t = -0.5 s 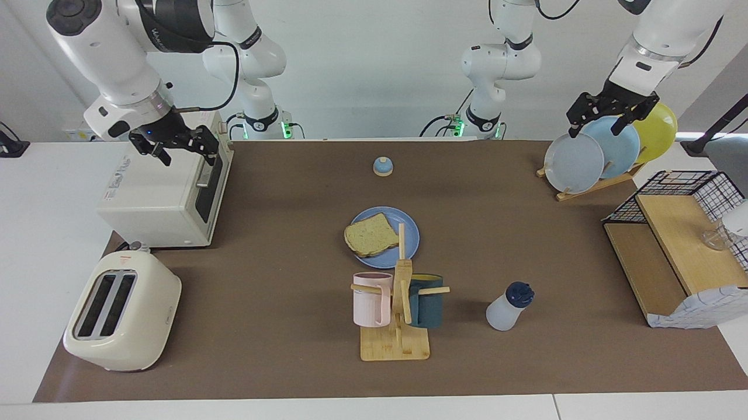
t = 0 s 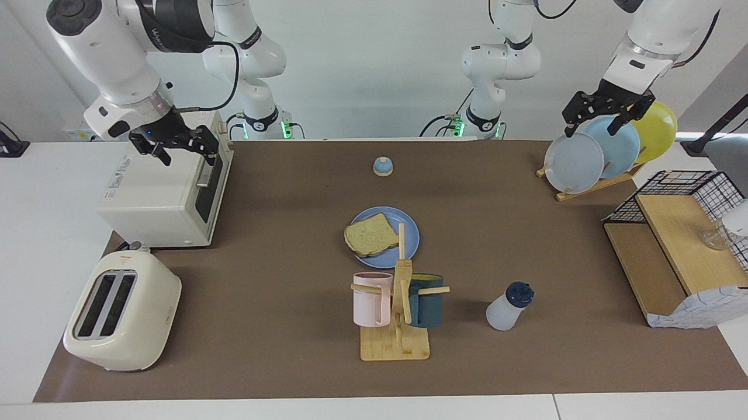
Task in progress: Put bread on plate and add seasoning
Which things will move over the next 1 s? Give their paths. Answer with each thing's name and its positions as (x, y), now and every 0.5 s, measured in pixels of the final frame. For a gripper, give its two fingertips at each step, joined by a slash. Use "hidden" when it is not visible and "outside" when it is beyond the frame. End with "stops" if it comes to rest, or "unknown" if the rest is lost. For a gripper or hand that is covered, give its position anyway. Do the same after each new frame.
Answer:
robot's left gripper: (571, 134)/(611, 132) (566, 152)/(606, 150) (566, 144)/(605, 143)

